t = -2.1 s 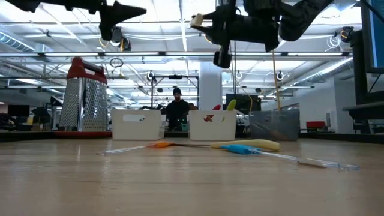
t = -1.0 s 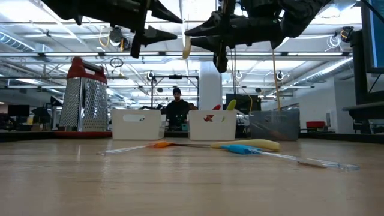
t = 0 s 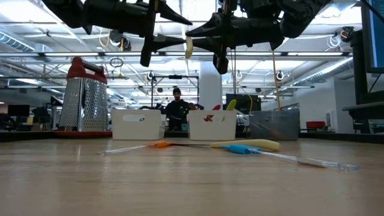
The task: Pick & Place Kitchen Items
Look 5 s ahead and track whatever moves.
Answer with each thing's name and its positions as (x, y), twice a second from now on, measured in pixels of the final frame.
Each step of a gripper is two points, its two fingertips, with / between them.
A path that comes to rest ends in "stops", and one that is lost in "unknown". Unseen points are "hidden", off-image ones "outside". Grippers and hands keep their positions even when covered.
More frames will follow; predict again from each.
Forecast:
yellow-handled knife: (187, 41) (187, 41) (187, 41) (187, 41) (188, 41) (188, 43) (187, 47) (175, 55) (163, 63) (152, 69) (143, 71)
robot's left gripper: (189, 41)/(193, 25) (189, 44)/(192, 28) (189, 43)/(193, 26) (189, 41)/(192, 25) (202, 42)/(205, 25) (201, 47)/(204, 31) (202, 42)/(202, 39) (200, 45)/(201, 43) (187, 59)/(188, 57) (167, 64)/(168, 62) (151, 74)/(153, 73)
robot's right gripper: (186, 37)/(186, 41) (186, 37)/(186, 41) (186, 37)/(186, 41) (186, 37)/(186, 41) (186, 38)/(187, 42) (187, 39)/(187, 43) (187, 40)/(187, 44) (187, 40)/(187, 47) (192, 45)/(193, 55) (199, 49)/(199, 61) (203, 46)/(203, 58)

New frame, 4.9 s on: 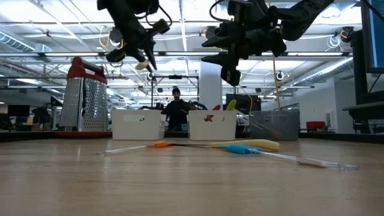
yellow-handled knife: (145, 67) (138, 85) (134, 99) (135, 107) (137, 117) stops
robot's left gripper: (154, 71)/(156, 70) (144, 100)/(146, 99) (130, 106)/(132, 106) (133, 112)/(136, 112) (131, 112)/(141, 111) (130, 82)/(140, 80) (144, 39)/(151, 34) (141, 27)/(145, 19) (122, 38)/(124, 27) (119, 44)/(121, 33) (118, 43)/(119, 32)
robot's right gripper: (202, 47)/(202, 59) (206, 43)/(204, 56) (209, 38)/(207, 51) (213, 32)/(210, 46) (213, 32)/(210, 45) (214, 34)/(211, 48) (221, 24)/(214, 38) (215, 63)/(214, 74) (251, 109)/(249, 115) (249, 143)/(248, 146) (247, 146)/(247, 148)

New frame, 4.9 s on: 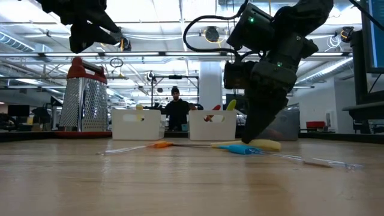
yellow-handled knife: (232, 145) (232, 145) (230, 143) (216, 116) (195, 72) (184, 38) (182, 25) (183, 23) stops
robot's left gripper: (118, 43)/(119, 32) (117, 43)/(118, 31) (118, 43)/(118, 32) (117, 44)/(116, 34) (117, 44)/(116, 34) (144, 21)/(145, 5) (174, 28)/(177, 5) (182, 29)/(185, 5) (181, 33)/(185, 10) (190, 30)/(193, 7) (190, 23)/(191, 12)
robot's right gripper: (246, 143)/(246, 145) (259, 166)/(261, 165) (263, 163)/(264, 161) (254, 146)/(256, 145) (209, 88)/(212, 91) (182, 30)/(183, 35) (183, 24)/(184, 29) (183, 22)/(184, 27) stops

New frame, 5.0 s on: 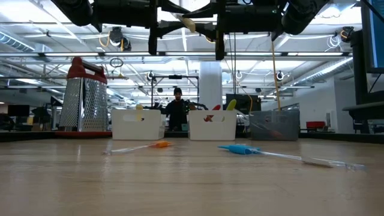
yellow-handled knife: (185, 21) (186, 25) (185, 33) (155, 56) (138, 75) (129, 89) (127, 100) (131, 103) (132, 106) (132, 104) (128, 102)
robot's left gripper: (190, 23)/(191, 12) (190, 20)/(191, 17) (189, 27)/(189, 23) (162, 53)/(164, 50) (140, 76)/(143, 74) (127, 94)/(130, 93) (122, 101)/(126, 101) (136, 103)/(139, 103) (125, 103)/(128, 103) (127, 106)/(133, 105) (122, 103)/(128, 103)
robot's right gripper: (183, 19)/(183, 25) (183, 18)/(184, 27) (183, 31)/(186, 47) (189, 40)/(191, 57) (194, 39)/(195, 55) (199, 39)/(198, 55) (208, 35)/(205, 51) (213, 31)/(208, 47) (214, 33)/(209, 49) stops

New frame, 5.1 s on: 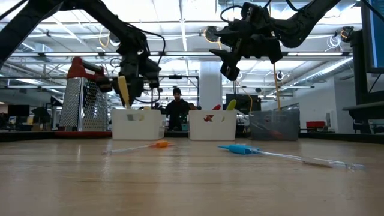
yellow-handled knife: (127, 101) (127, 111) (128, 115) stops
robot's left gripper: (121, 103)/(127, 103) (121, 106)/(136, 104) (118, 77)/(133, 74) (132, 55)/(144, 50) (126, 59)/(136, 50) (92, 61)/(96, 46) (83, 54)/(80, 39) (78, 63)/(76, 48) stops
robot's right gripper: (214, 35)/(210, 50) (214, 36)/(210, 50) (215, 40)/(212, 56) (220, 52)/(218, 67) (214, 36)/(209, 52) (205, 31)/(203, 48) (229, 51)/(233, 65) (243, 90)/(249, 102) (246, 126)/(253, 135) (245, 128)/(252, 136) (230, 129)/(241, 136)

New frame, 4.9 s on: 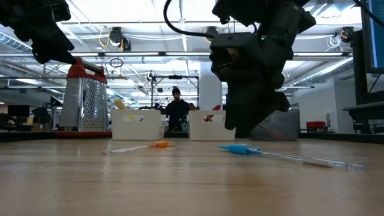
clear utensil with blue end: (288, 157) (284, 151) (283, 150) (280, 148) (282, 155) (286, 157) (286, 157) (286, 157) (286, 157) (287, 157) (294, 159)
robot's right gripper: (230, 129)/(241, 136) (240, 157)/(251, 160) (242, 160)/(253, 162) (267, 182)/(272, 181) (271, 181)/(271, 181) (284, 163)/(284, 163) (267, 154)/(267, 154) (256, 151)/(272, 153) (226, 141)/(248, 151) (221, 147)/(246, 158) (258, 177)/(279, 180)

